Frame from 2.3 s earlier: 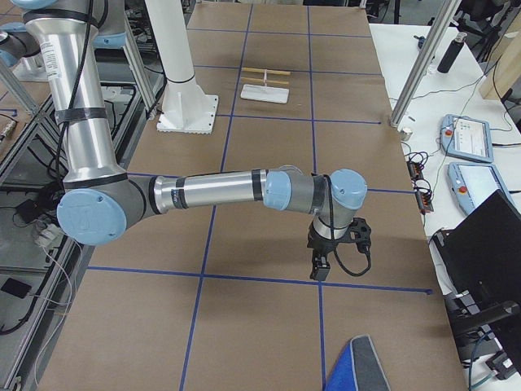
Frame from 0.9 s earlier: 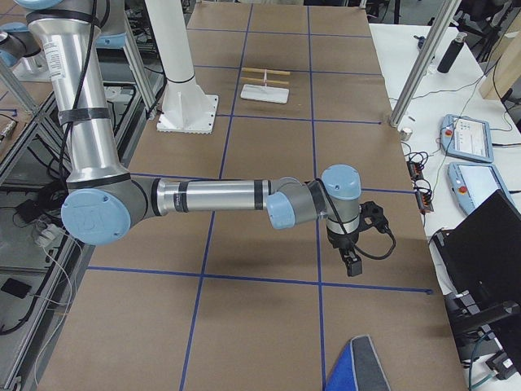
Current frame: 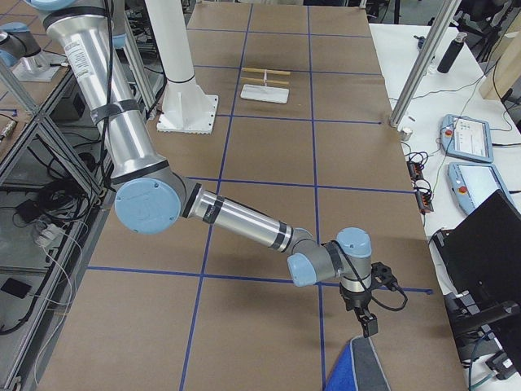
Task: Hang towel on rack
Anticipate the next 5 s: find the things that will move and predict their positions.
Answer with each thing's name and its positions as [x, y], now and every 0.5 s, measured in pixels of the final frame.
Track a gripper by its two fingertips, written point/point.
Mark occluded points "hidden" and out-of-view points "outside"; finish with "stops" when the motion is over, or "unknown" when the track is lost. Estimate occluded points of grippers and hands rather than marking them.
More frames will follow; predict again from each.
robot's right gripper: [350, 310]/[367, 335] [346, 334]/[363, 358] [346, 343]/[360, 364] [346, 347]/[357, 363] [350, 353]/[351, 355] [356, 351]/[356, 351] [364, 343]/[365, 343] [358, 331]/[367, 343] [346, 328]/[363, 350] [343, 333]/[358, 352] [344, 342]/[354, 355]

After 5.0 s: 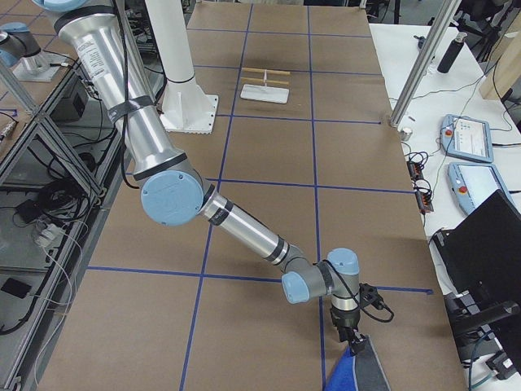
blue and grey towel: [358, 375] [358, 375] [358, 375] [358, 375] [361, 378] [362, 348] [361, 278] [360, 208] [342, 156] [313, 113] [307, 98]
robot's left gripper: outside outside outside outside outside outside outside outside outside/[322, 0] [327, 17]/[329, 16] [317, 42]/[323, 38]
robot's right gripper: [344, 341]/[354, 355] [343, 346]/[354, 359] [346, 346]/[357, 358] [351, 348]/[357, 356] [355, 353]/[356, 354] [374, 344]/[374, 344] [398, 290]/[399, 291] [384, 191]/[384, 191] [348, 121]/[348, 122] [317, 88]/[317, 88] [308, 73]/[309, 74]

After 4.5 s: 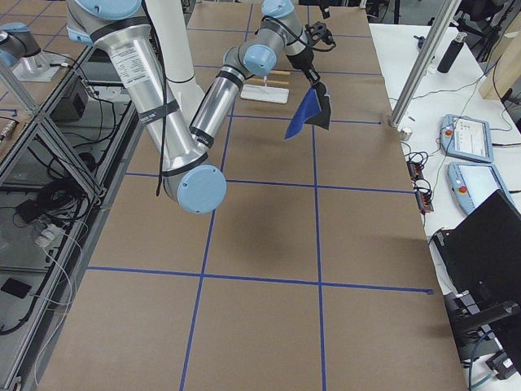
blue and grey towel: [311, 110] [306, 97] [303, 86] [302, 79] [302, 73] [304, 71] [306, 71] [308, 72] [305, 69] [299, 64] [294, 57]
robot's left gripper: [327, 19]/[328, 18] [315, 43]/[323, 40] [304, 55]/[314, 50] [300, 63]/[312, 57] [303, 62]/[318, 54] [307, 62]/[317, 57] [310, 61]/[315, 58] [313, 59]/[313, 59] [311, 54]/[312, 54] [301, 44]/[302, 44] [295, 43]/[295, 42]
robot's right gripper: [316, 86]/[316, 86] [308, 72]/[308, 73] [308, 56]/[309, 56] [309, 48]/[309, 48] [305, 43]/[305, 43] [303, 41]/[303, 42] [301, 41]/[302, 42] [299, 36]/[302, 47] [303, 44]/[307, 66] [323, 86]/[328, 105] [341, 122]/[348, 140]

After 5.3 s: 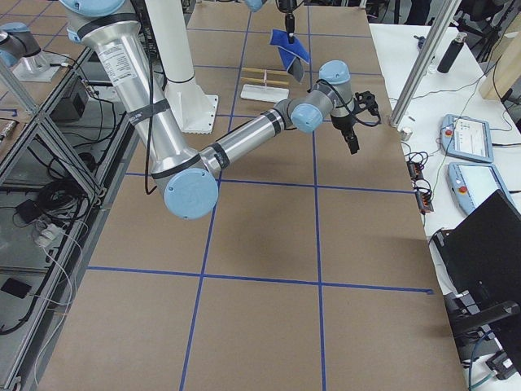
blue and grey towel: [291, 54] [292, 58] [292, 62] [287, 71] [283, 78] stops
robot's left gripper: [293, 44]/[293, 43] [291, 47]/[290, 47] [288, 53]/[288, 53] [281, 65]/[281, 65] [278, 66]/[278, 67] [286, 65]/[277, 67] [312, 44]/[297, 48] [329, 14]/[319, 22] outside/[317, 3] outside outside
robot's right gripper: [345, 135]/[354, 152] [351, 145]/[360, 162] [355, 149]/[365, 167] [357, 153]/[367, 172] [359, 162]/[369, 182] [360, 164]/[369, 184] [361, 166]/[370, 187] [364, 198]/[375, 221] [352, 229]/[362, 256] [327, 255]/[335, 283] [324, 254]/[332, 282]

